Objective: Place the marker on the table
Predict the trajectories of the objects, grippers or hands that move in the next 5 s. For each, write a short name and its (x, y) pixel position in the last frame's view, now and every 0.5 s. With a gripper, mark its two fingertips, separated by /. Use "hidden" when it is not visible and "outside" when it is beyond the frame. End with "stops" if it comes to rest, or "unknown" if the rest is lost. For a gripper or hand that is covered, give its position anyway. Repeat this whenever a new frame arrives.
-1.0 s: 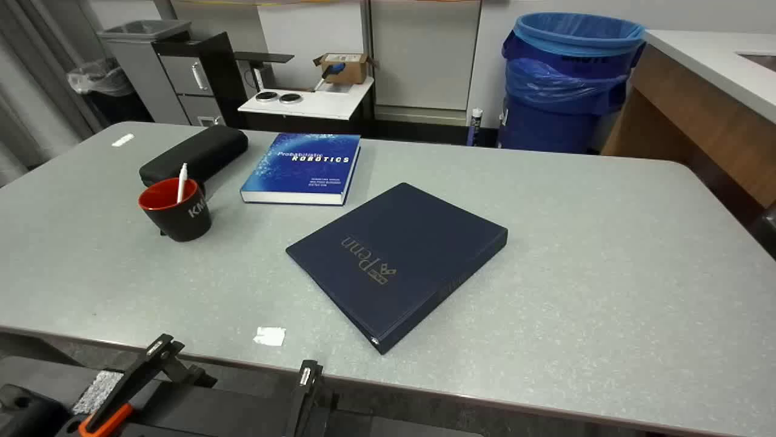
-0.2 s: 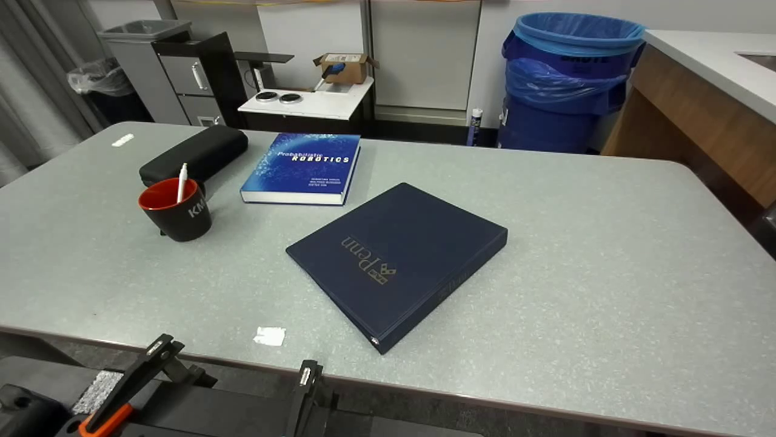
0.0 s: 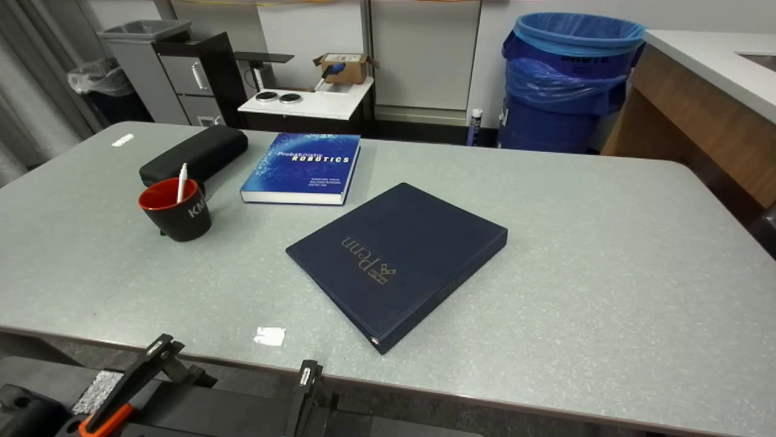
white marker: (179, 197) (179, 197) (179, 197) (179, 197) (179, 197) (179, 197) (179, 197) (179, 197) (179, 197) (177, 184) (174, 162)
black robot gripper: outside (128, 19)/(207, 20) (139, 45)/(211, 47) (155, 100)/(217, 102) (150, 133)/(205, 135) (150, 143)/(205, 147) (153, 156)/(206, 160) (160, 164)/(206, 167) (174, 168)/(194, 169) (176, 154)/(185, 154) (169, 128)/(179, 128)

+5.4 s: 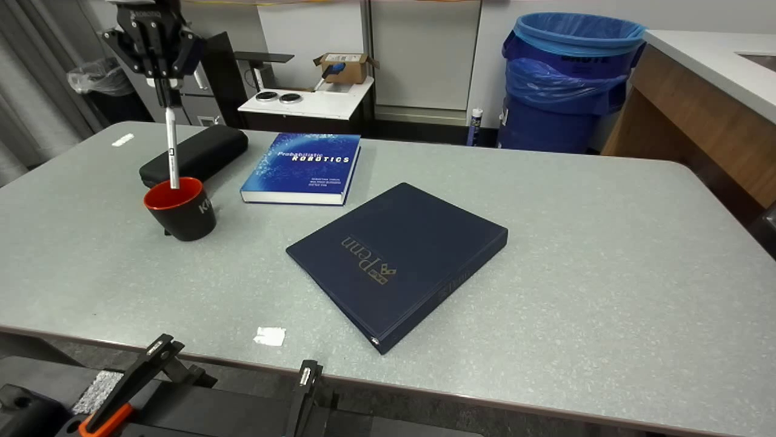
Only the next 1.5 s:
white marker: (171, 144) (210, 195) (235, 228) (239, 234)
black robot gripper: (164, 107)/(175, 107) (202, 160)/(212, 159) (229, 195)/(239, 194) (236, 202)/(247, 199)

